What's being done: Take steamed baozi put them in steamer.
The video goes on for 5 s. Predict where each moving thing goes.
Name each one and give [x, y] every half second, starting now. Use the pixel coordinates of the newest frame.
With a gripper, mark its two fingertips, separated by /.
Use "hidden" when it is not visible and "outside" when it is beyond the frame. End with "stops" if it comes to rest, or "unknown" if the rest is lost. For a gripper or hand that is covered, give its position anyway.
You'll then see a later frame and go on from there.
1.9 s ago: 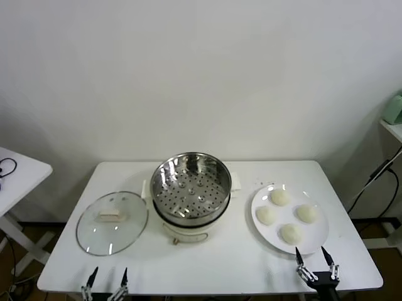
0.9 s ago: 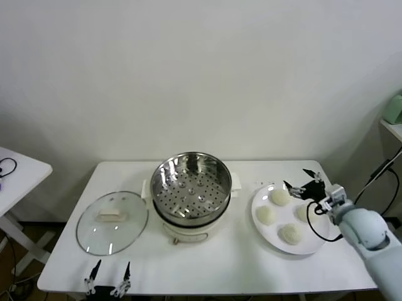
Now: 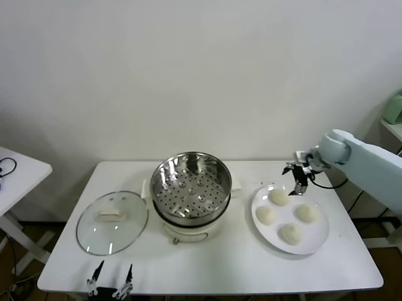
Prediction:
white steamed baozi: [280, 197] [280, 197] [279, 197] [279, 197] [271, 189] [254, 171] [237, 152] [213, 148] [192, 163] [190, 173] [189, 176]
robot's right gripper: [282, 175]/[288, 196] [280, 176]/[287, 194] [279, 182]/[285, 200] [278, 186]/[284, 204] [277, 190]/[281, 204] [278, 181]/[282, 193] [248, 143]/[257, 154] [194, 146]/[211, 152] [184, 164]/[200, 168] [182, 171]/[198, 175] [180, 164]/[202, 170]

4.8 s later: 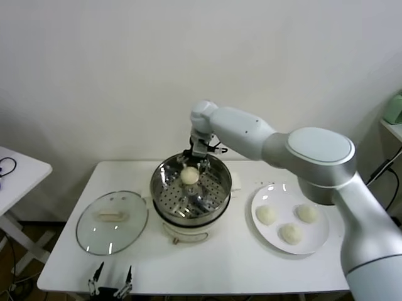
white steamed baozi: [266, 215] [266, 215] [266, 215] [266, 215] [266, 215] [266, 213] [267, 204] [258, 174] [214, 156] [183, 173] [179, 184]
robot's left gripper: [102, 264]/[129, 266] [103, 262]/[130, 264] [105, 260]/[132, 262] [103, 260]/[130, 263] [102, 264]/[129, 266] [103, 263]/[129, 265] [103, 263]/[130, 266] [105, 261]/[131, 265] [106, 258]/[132, 262] stops
robot's right gripper: [179, 169]/[200, 174] [200, 148]/[221, 159] [254, 165]/[267, 184] [268, 194]/[276, 215] [266, 203]/[271, 222] [266, 206]/[269, 222] [270, 198]/[274, 212] [260, 160]/[265, 175] [206, 148]/[210, 164] [178, 170]/[182, 185] [173, 185]/[177, 199]

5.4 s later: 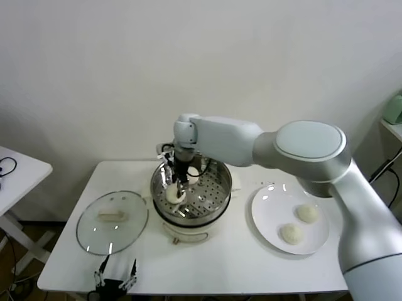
white steamed baozi: [291, 234] [291, 234] [291, 234] [291, 234] [291, 234] [290, 232] [288, 228] [258, 201] [220, 168] [197, 193] [193, 206]
robot's right gripper: [172, 184]/[177, 199] [180, 166]/[187, 185] [242, 162]/[253, 182] [292, 193]/[303, 216] [296, 218]/[305, 242] [290, 224]/[298, 246] [285, 223]/[292, 242] [268, 177]/[280, 195] [209, 165]/[229, 176] [184, 196]/[206, 199] [183, 206]/[203, 207]

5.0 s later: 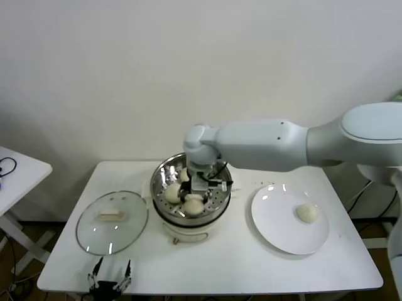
white steamed baozi: [307, 213] [307, 213] [307, 213] [307, 213] [307, 213] [307, 213] [307, 213] [307, 210] [289, 182] [249, 159] [218, 167]
robot's right gripper: [183, 206]/[203, 207] [179, 206]/[203, 208] [200, 175]/[225, 182] [272, 165]/[290, 183] [309, 192]/[319, 214] [312, 205]/[318, 226] [308, 204]/[313, 225] [307, 207]/[311, 221] [292, 179]/[296, 194] [247, 145]/[252, 162] [215, 163]/[221, 179]

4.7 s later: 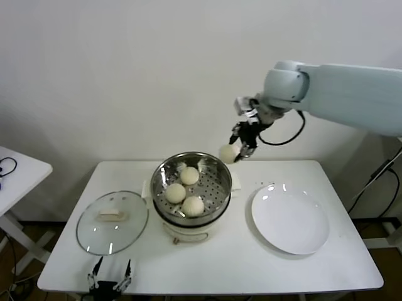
white steamed baozi: [229, 154] [210, 176] [210, 183] [210, 188] stops
robot's left gripper: [101, 258]/[128, 260] [100, 258]/[127, 260] [99, 256]/[126, 258] [99, 256]/[126, 258] [95, 246]/[123, 247] [92, 239]/[120, 241] [86, 227]/[112, 234] [86, 216]/[107, 227] [100, 212]/[113, 226] [102, 204]/[111, 219] [100, 197]/[108, 213]
robot's right gripper: [229, 148]/[235, 165] [211, 171]/[217, 186] [210, 179]/[216, 196] [209, 169]/[217, 191] [214, 138]/[212, 162] [235, 119]/[218, 141] [301, 152]/[277, 159] [324, 211]/[301, 212] [326, 228]/[302, 227] [329, 234]/[306, 232] [332, 235]/[308, 232]

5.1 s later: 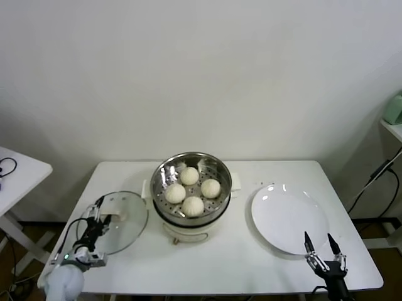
glass lid with cream handle: [112, 223] [112, 223] [111, 223] [103, 212] [102, 199] [104, 185] [112, 175] [140, 178] [168, 181] [190, 183] [189, 183]
robot's left gripper: [101, 197]/[109, 213] [106, 198]/[111, 209] [109, 205]/[110, 207] [103, 198]/[104, 199] [88, 178]/[89, 180] [76, 158]/[78, 159] [98, 151]/[100, 153] [141, 156]/[142, 158] [176, 159]/[177, 161] [189, 159]/[189, 161] [189, 158]/[189, 159]
robot's right gripper: [332, 235]/[309, 232] [334, 236]/[311, 232] [335, 235]/[312, 231] [335, 235]/[312, 230] [334, 233]/[312, 228] [334, 231]/[311, 227] [330, 233]/[307, 229] [326, 237]/[302, 234] [321, 239]/[297, 237] stops

